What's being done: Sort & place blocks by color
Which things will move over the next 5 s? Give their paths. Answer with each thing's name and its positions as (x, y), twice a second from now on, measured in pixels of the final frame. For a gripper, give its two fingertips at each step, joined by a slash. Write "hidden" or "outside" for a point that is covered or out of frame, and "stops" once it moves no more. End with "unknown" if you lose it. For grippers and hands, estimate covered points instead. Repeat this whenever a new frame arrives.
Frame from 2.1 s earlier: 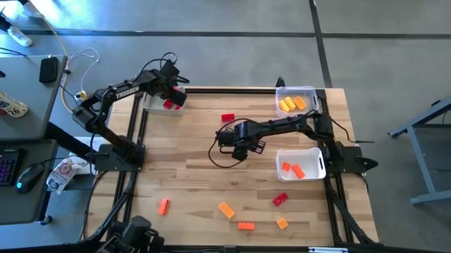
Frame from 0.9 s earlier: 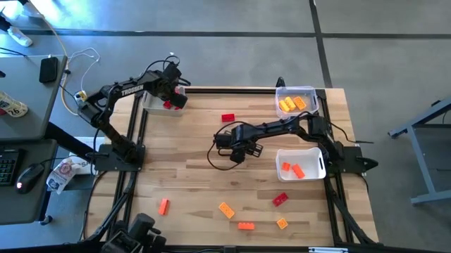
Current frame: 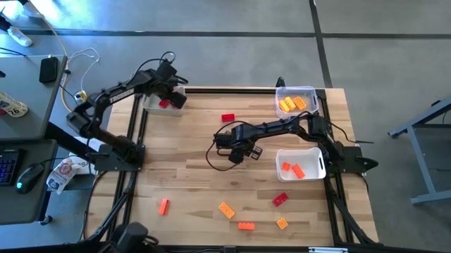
robot's left gripper: (171, 96)/(177, 100) (175, 95)/(181, 100) (183, 103)/(188, 109) (187, 107)/(191, 114) (189, 111)/(193, 119) (191, 114)/(195, 122) (193, 118)/(196, 125) (202, 126)/(203, 135) (205, 135)/(204, 144) (214, 146)/(211, 156) (216, 161)/(212, 171)
robot's right gripper: (244, 150)/(238, 147) (248, 150)/(246, 146) (251, 139)/(250, 135) (264, 126)/(265, 121) (282, 127)/(283, 123) (295, 146)/(298, 142) (291, 164)/(294, 160) (283, 169)/(287, 164) (282, 171)/(289, 162) (283, 168)/(290, 160) (268, 165)/(275, 156)

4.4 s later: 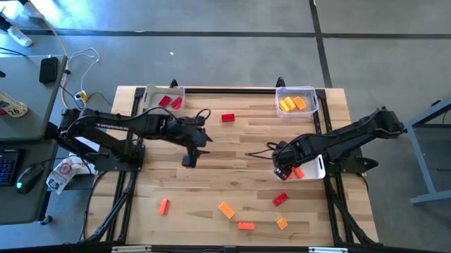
yellow toy brick: (226, 210) (226, 210) (226, 210) (226, 210) (226, 210) (226, 210) (226, 210) (226, 210) (226, 210) (227, 204) (229, 198)
robot's left gripper: (212, 142)/(210, 152) (217, 159)/(213, 169) (214, 175)/(209, 185) (223, 190)/(217, 198) (226, 199)/(219, 206) (227, 203)/(221, 210) (227, 204)/(220, 211) (227, 204)/(221, 211) (228, 203)/(221, 211) (227, 205)/(223, 210) (228, 198)/(225, 203)
robot's right gripper: (283, 169)/(290, 160) (273, 163)/(281, 154) (254, 167)/(260, 157) stops

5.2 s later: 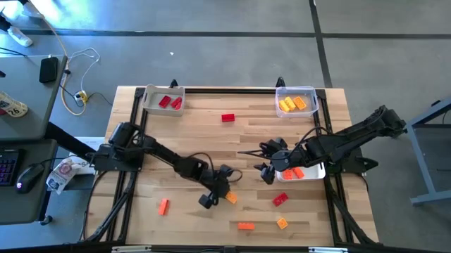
yellow toy brick: (229, 196) (234, 177) (237, 160) (240, 149) (243, 144) (243, 144) (244, 145) (245, 144) (249, 137) (260, 126) (270, 118)
robot's left gripper: (229, 192)/(226, 197) (234, 176)/(231, 181) (236, 156)/(234, 161) (239, 147)/(237, 151) (241, 144)/(239, 148) (243, 144)/(240, 147) (243, 145)/(240, 148) (243, 144)/(240, 148) (244, 135)/(241, 141) (240, 117)/(240, 124) (229, 109)/(231, 117)
robot's right gripper: (254, 166)/(259, 156) (255, 167)/(259, 155) (253, 155)/(257, 144) (249, 149)/(252, 136) (248, 154)/(247, 141) (246, 153)/(245, 141) (245, 149)/(244, 145) (245, 148)/(245, 144) (248, 142)/(249, 139) (261, 124)/(263, 121) (275, 103)/(278, 101)

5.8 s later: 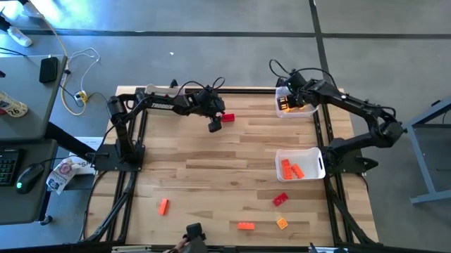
robot's right gripper: (291, 102)/(293, 102) (290, 107)/(293, 106) (288, 108)/(295, 105) (281, 104)/(288, 102) (279, 104)/(286, 102) (278, 104)/(286, 102) (278, 104)/(285, 101) stops

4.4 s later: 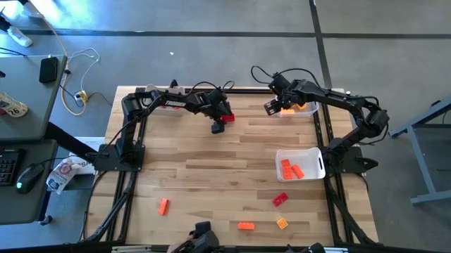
red toy brick: (228, 117) (228, 116) (225, 109) (212, 92) (188, 77) (176, 84) (173, 89) (172, 93) (171, 98) (171, 99) hidden
robot's left gripper: (225, 115)/(226, 123) (225, 116)/(225, 120) (224, 110)/(225, 114) (210, 90)/(211, 95) (184, 79)/(187, 83) (171, 85)/(175, 88) (166, 88)/(170, 90) (169, 95)/(173, 97) (168, 95)/(175, 98) (172, 97)/(179, 101) (178, 101)/(185, 105)
robot's right gripper: (275, 107)/(282, 104) (275, 106)/(282, 103) (275, 106)/(282, 103) (272, 109)/(279, 105) (268, 113)/(275, 109) (263, 120)/(269, 115) (257, 137)/(262, 132) (257, 154)/(261, 148) (261, 175)/(263, 168) (265, 188)/(265, 180) (254, 201)/(254, 189)

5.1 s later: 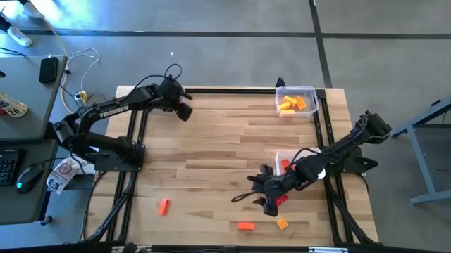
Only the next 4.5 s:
orange toy brick: (246, 226) (246, 226) (246, 226) (246, 226) (245, 223) (245, 209) (254, 186) (274, 169) (286, 165) (289, 166)
robot's left gripper: (179, 104)/(186, 108) (184, 118)/(190, 124) (184, 125)/(190, 131) (182, 130)/(188, 136) (182, 130)/(188, 137) (184, 138)/(189, 145) (184, 150)/(188, 158) (180, 165)/(184, 174) (174, 178)/(178, 186) (175, 165)/(180, 173)
robot's right gripper: (253, 202)/(253, 190) (251, 222)/(248, 210) (250, 233)/(247, 221) (249, 233)/(247, 221) (247, 227)/(247, 223) (246, 213)/(246, 209) (255, 189)/(256, 186) (273, 170)/(275, 168) (294, 167)/(297, 165) (307, 167)/(310, 165)

